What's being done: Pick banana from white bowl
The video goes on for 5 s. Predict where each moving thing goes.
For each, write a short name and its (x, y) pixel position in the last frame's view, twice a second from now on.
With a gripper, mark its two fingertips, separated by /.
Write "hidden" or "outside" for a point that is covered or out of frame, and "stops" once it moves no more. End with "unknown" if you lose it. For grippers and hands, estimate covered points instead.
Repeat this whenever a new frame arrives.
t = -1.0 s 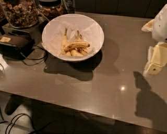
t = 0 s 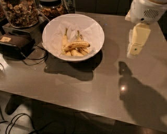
robot gripper: (131, 58)/(128, 51) (119, 51)/(117, 44) (113, 48)/(111, 42) (104, 46)/(101, 40) (97, 45)/(94, 39) (93, 44)/(91, 38) (87, 40)/(85, 35) (83, 40)/(81, 34) (81, 42)/(78, 37) (79, 45)/(77, 39) (78, 46)/(76, 41)

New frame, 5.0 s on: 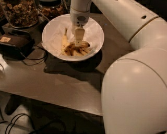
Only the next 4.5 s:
brown-spotted banana: (75, 45) (75, 45) (75, 45) (76, 45) (76, 46) (77, 44) (77, 42) (78, 41) (79, 42) (81, 46)
robot gripper: (78, 46)/(76, 41) (76, 48)/(74, 42) (75, 49)/(74, 43) (74, 49)/(74, 43) (74, 49)/(73, 44) (75, 47)/(75, 42) (77, 45)/(76, 40) (78, 44)/(77, 39) (79, 45)/(78, 39) (81, 50)/(80, 44)

